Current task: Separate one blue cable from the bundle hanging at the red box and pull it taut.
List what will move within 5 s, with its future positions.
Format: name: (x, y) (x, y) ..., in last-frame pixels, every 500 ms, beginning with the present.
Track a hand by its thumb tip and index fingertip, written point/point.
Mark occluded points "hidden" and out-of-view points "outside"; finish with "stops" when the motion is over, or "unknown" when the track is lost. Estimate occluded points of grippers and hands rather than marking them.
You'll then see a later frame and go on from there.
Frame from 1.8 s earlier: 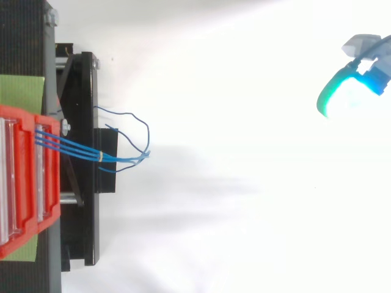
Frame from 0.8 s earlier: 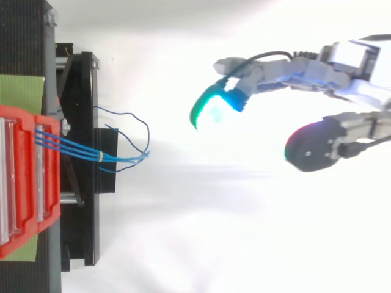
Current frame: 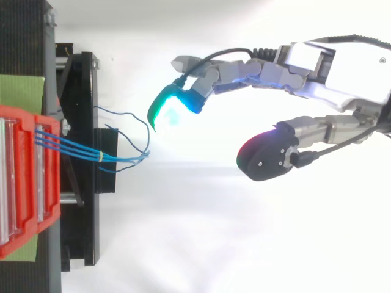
blue cable: (105, 153) (105, 153) (105, 153) (105, 153) (105, 153) (105, 153) (105, 154) (106, 157) (108, 158) (112, 156) (114, 148)
tied pair of blue cables: (101, 157) (101, 157) (101, 157) (101, 157) (101, 157) (101, 157) (101, 159) (102, 161) (104, 162) (106, 160) (108, 152)
robot hand: (231, 159)/(166, 135) (198, 150)/(147, 136) (185, 155)/(136, 140) (166, 163)/(121, 153) (155, 176)/(110, 165) (152, 176)/(109, 161) (148, 193)/(102, 173) (143, 201)/(98, 182) (141, 200)/(102, 186) (141, 192)/(110, 184) (137, 173)/(116, 177)

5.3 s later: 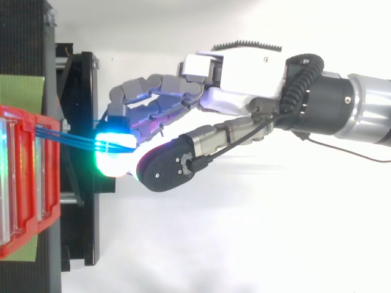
blue cable: (114, 145) (117, 142) (117, 145) (117, 148) (119, 151) (122, 156) stops
tied pair of blue cables: (108, 149) (110, 146) (110, 150) (110, 153) (112, 156) (113, 161) stops
robot hand: (132, 169)/(115, 174) (126, 164)/(119, 174) (129, 180)/(119, 176) (125, 163)/(119, 179) (122, 165)/(122, 181) (125, 175)/(122, 182) (129, 184)/(122, 185) (136, 197)/(124, 186) (139, 198)/(123, 186) (134, 190)/(123, 186) (145, 209)/(124, 186)

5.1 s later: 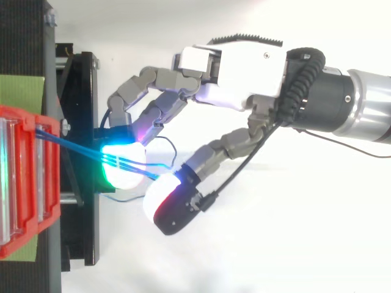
tied pair of blue cables: (112, 164) (112, 163) (112, 163) (112, 163) (111, 166) (110, 169) (106, 174) (102, 180) stops
robot hand: (147, 212)/(124, 186) (140, 202)/(124, 184) (134, 192)/(123, 183) (128, 184)/(123, 181) (128, 185)/(122, 182) (128, 185)/(122, 183) (132, 193)/(121, 183) (139, 203)/(119, 184) (134, 193)/(119, 183) (123, 174)/(120, 183) (122, 175)/(121, 185)

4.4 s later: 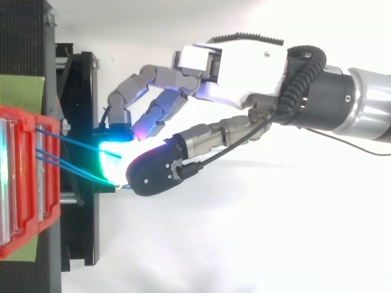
blue cable: (120, 157) (123, 159) (126, 160) (130, 159) (135, 159) (137, 162) (139, 164) (141, 157) (140, 146) (140, 148) (141, 154)
robot hand: (123, 174)/(120, 183) (122, 175)/(120, 184) (122, 175)/(122, 185) (125, 173)/(126, 183) (128, 171)/(130, 182) (133, 173)/(134, 183) (144, 175)/(145, 183) (149, 169)/(150, 177) (144, 160)/(142, 168) (144, 163)/(141, 170) (147, 170)/(145, 176)

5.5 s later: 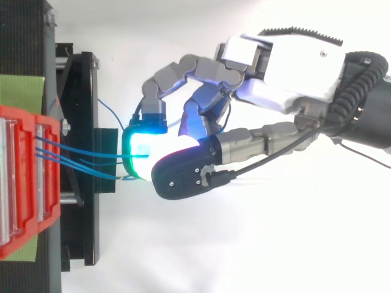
robot hand: (148, 174)/(148, 178) (156, 184)/(150, 178) (156, 184)/(153, 179) (157, 184)/(156, 179) (150, 173)/(156, 179) stops

